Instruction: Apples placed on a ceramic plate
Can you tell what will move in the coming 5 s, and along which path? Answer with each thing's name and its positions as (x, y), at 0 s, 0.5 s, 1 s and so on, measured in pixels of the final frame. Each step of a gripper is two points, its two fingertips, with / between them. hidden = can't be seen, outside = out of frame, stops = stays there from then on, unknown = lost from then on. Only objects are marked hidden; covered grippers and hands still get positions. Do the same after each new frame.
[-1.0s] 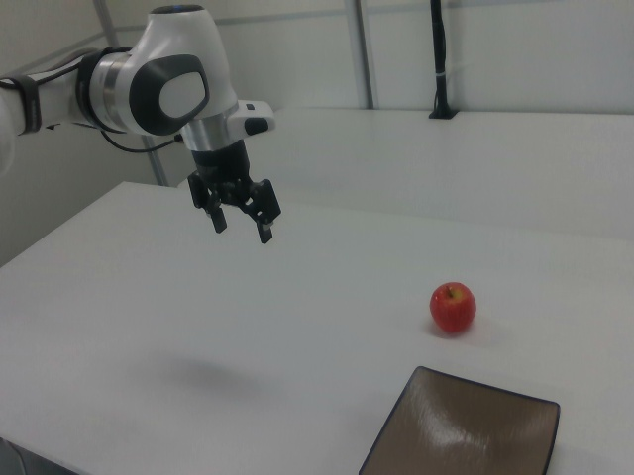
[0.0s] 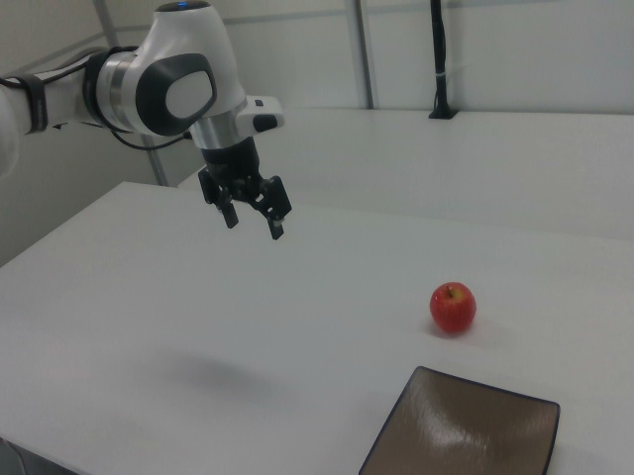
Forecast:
red apple: (453, 308) (453, 308) (453, 308) (453, 308) (453, 308) (453, 308) (453, 308) (453, 308) (458, 297) (463, 286) (461, 298)
gripper: (278, 236)/(236, 226) (343, 231)/(302, 219) (400, 245)/(360, 231) (437, 269)/(397, 254) (463, 281)/(423, 267) (471, 290)/(430, 277) (472, 301)/(432, 288) (475, 305)/(434, 293) (471, 307)/(442, 298) (475, 296)/(447, 287) (477, 275)/(446, 268)

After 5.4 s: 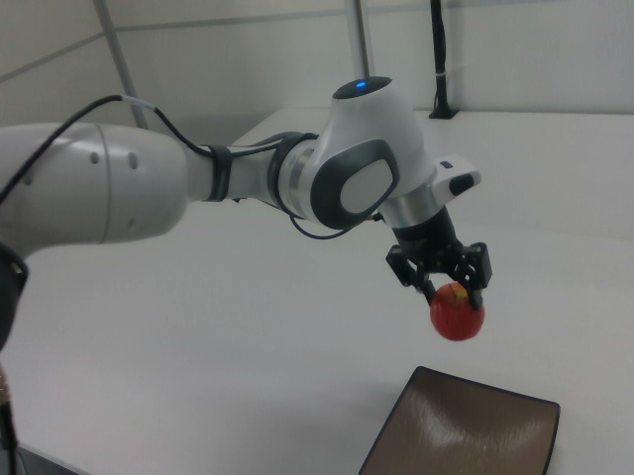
red apple: (457, 312) (456, 366) (457, 394) (458, 423) (458, 437) (458, 443) stops
gripper: (478, 304)/(439, 303) (479, 355)/(434, 357) (484, 387)/(437, 393) (482, 405)/(434, 413) (489, 400)/(424, 411) (493, 384)/(428, 394) (470, 322)/(409, 324) (380, 261)/(325, 257) (300, 237)/(253, 229) (270, 239)/(227, 230) (275, 242)/(233, 231)

